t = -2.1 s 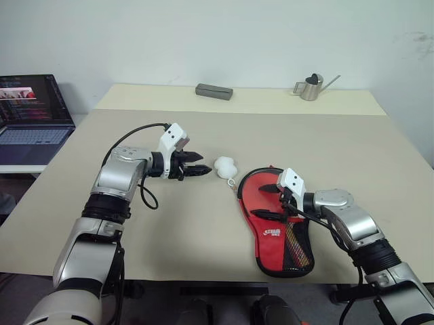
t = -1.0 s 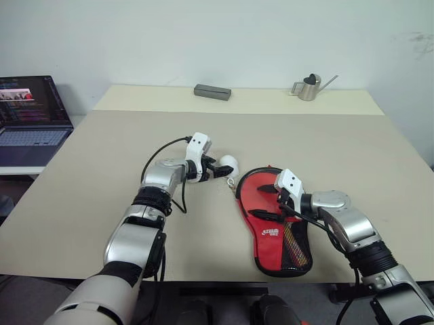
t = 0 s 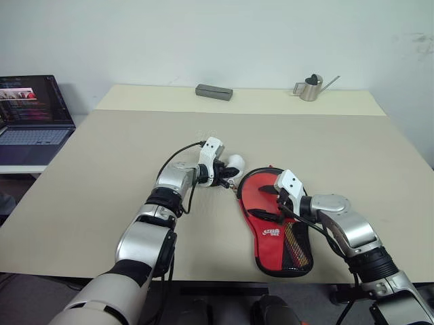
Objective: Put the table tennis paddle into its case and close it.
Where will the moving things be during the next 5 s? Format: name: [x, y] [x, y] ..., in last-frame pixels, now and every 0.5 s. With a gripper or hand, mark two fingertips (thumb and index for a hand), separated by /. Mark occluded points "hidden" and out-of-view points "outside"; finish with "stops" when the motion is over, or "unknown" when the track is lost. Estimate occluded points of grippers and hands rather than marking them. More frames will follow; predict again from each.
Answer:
white plush zipper charm: [235, 166] [236, 163] [238, 160] [243, 157] [247, 152] hidden hidden hidden hidden hidden [285, 163]
left gripper: [239, 171]/[227, 165] [240, 168]/[231, 162] [241, 165]/[234, 160] [246, 162]/[239, 156] [250, 158]/[243, 152] [258, 151]/[252, 145] [267, 147]/[262, 140] [272, 145]/[267, 138] [289, 155]/[286, 147] [297, 169]/[289, 140] [289, 172]/[278, 141]
right gripper: [247, 211]/[258, 188] [250, 210]/[261, 188] [253, 209]/[265, 188] [254, 209]/[265, 188] [254, 211]/[266, 190] [253, 214]/[266, 193] [253, 216]/[267, 195] [253, 216]/[267, 195] [252, 217]/[267, 196] [252, 217]/[266, 196] [257, 216]/[271, 195]

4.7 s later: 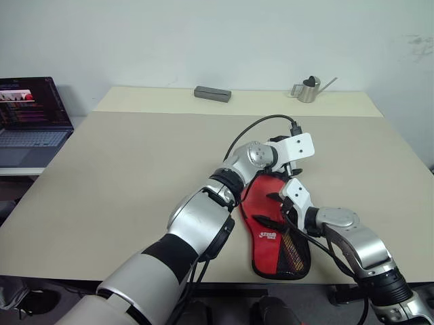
white plush zipper charm: [285, 163] [285, 163] [286, 163] [286, 163] [287, 163] [288, 164] [290, 165] [291, 165] [291, 165] [291, 164] [296, 165]
left gripper: [303, 170]/[292, 138] [279, 173]/[269, 143] [255, 176]/[247, 148] [239, 188]/[235, 160] [259, 199]/[254, 172] [279, 210]/[272, 183] [288, 214]/[280, 187] stops
right gripper: [251, 216]/[265, 196] [262, 217]/[274, 194] [273, 217]/[284, 193] [289, 214]/[300, 188] [304, 206]/[316, 180] [319, 198]/[332, 172] [315, 178]/[331, 157] [296, 159]/[314, 148] [284, 161]/[302, 153] [280, 167]/[295, 159] [287, 168]/[300, 160]
human hand: outside outside outside [7, 143]/[8, 135] [9, 141]/[10, 135] [10, 140]/[13, 134] [12, 141]/[17, 135] [8, 145]/[18, 139] stops

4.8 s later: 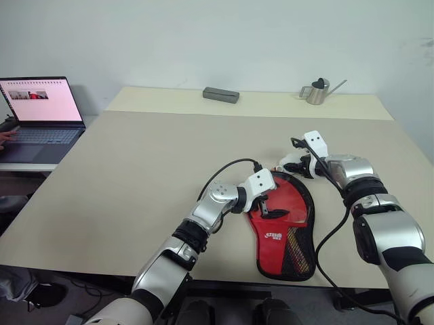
red and black paddle case: [282, 224] [283, 225] [283, 226] [283, 226] [284, 227] [285, 231] [286, 232] [287, 233] [286, 233] stops
white plush zipper charm: [292, 163] [301, 167] [311, 170] [326, 181] [338, 211] [349, 248] [343, 276] [337, 304] [328, 311] [315, 310] [302, 313]
left gripper: [289, 213]/[279, 187] [289, 214]/[280, 188] [290, 215]/[280, 189] [290, 216]/[280, 190] [290, 218]/[281, 191] [292, 222]/[283, 195] [293, 223]/[284, 196] [294, 225]/[285, 197] [293, 225]/[284, 198] [292, 225]/[282, 197] [285, 221]/[277, 192]
right gripper: [283, 167]/[296, 159] [295, 170]/[306, 163] [306, 173]/[315, 166] [322, 185]/[331, 176] [335, 216]/[344, 207] [347, 255]/[353, 242] [343, 285]/[346, 268] [339, 316]/[339, 295] [337, 302]/[334, 277] [333, 266]/[333, 242] [333, 227]/[336, 204]
human hand: [3, 148]/[16, 139] [2, 145]/[13, 138] [1, 143]/[9, 137] [4, 141]/[9, 136] [15, 139]/[21, 133] [8, 149]/[24, 143] [11, 149]/[27, 143] [14, 149]/[29, 142] [14, 150]/[24, 143] [12, 152]/[14, 145] [7, 155]/[3, 149]

